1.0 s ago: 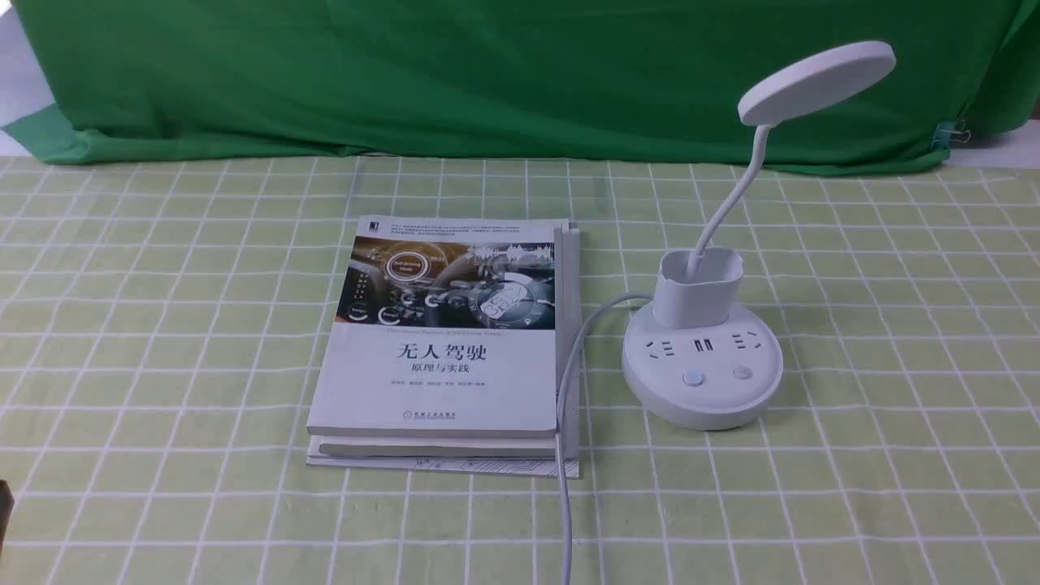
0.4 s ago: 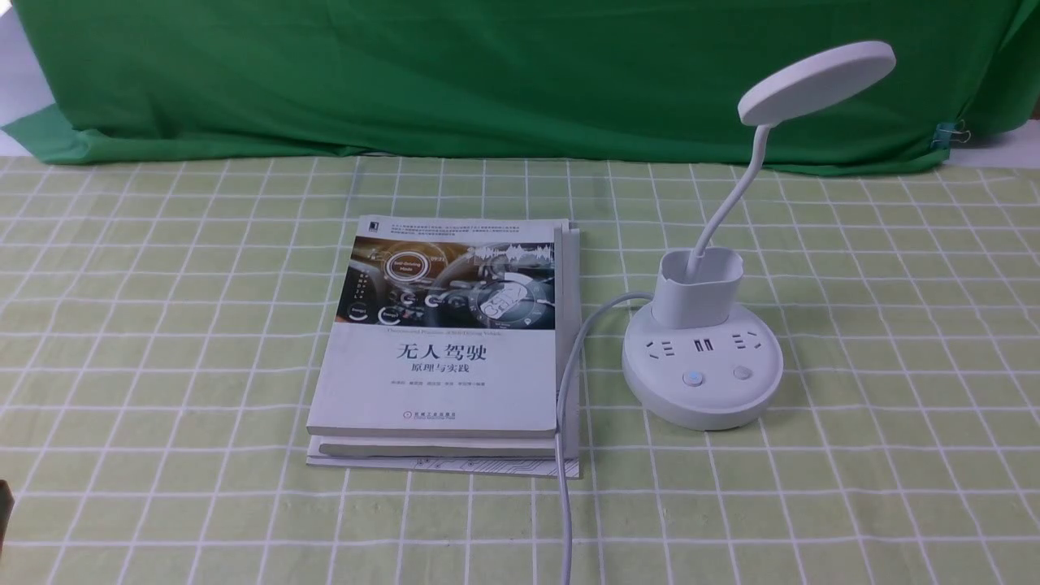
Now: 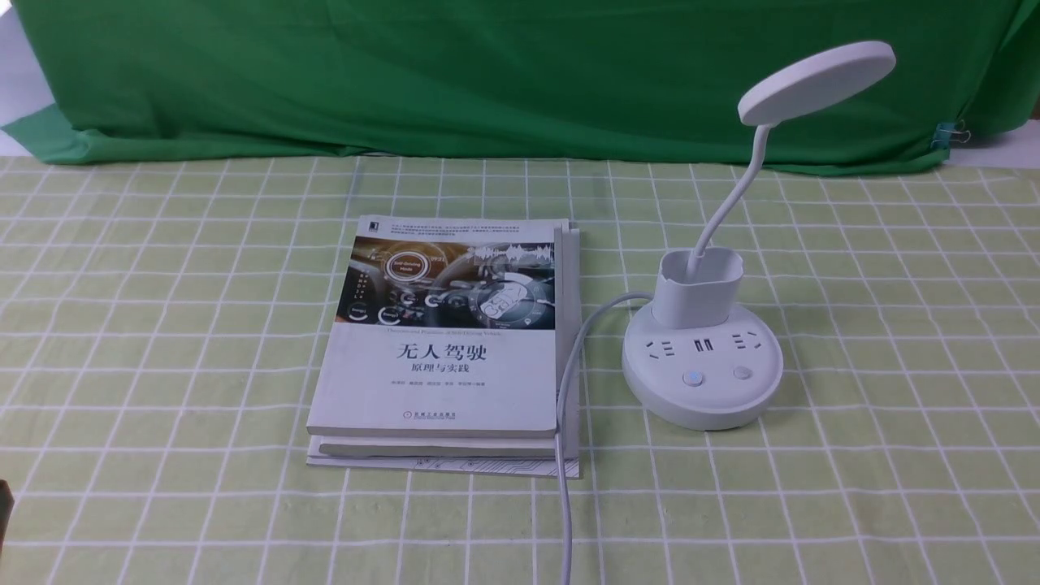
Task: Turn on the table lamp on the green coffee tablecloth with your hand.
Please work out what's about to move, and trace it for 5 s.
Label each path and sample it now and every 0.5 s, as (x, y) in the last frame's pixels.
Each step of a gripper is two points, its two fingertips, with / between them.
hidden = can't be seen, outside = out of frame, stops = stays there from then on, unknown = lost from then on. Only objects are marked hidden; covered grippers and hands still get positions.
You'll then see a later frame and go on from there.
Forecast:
robot's right gripper: outside outside outside outside (831, 382)/(835, 381) (754, 362)/(757, 360) (736, 362)/(739, 361) (737, 347)/(741, 346) (769, 397)/(772, 396) (895, 475)/(901, 473) (1036, 400)/outside

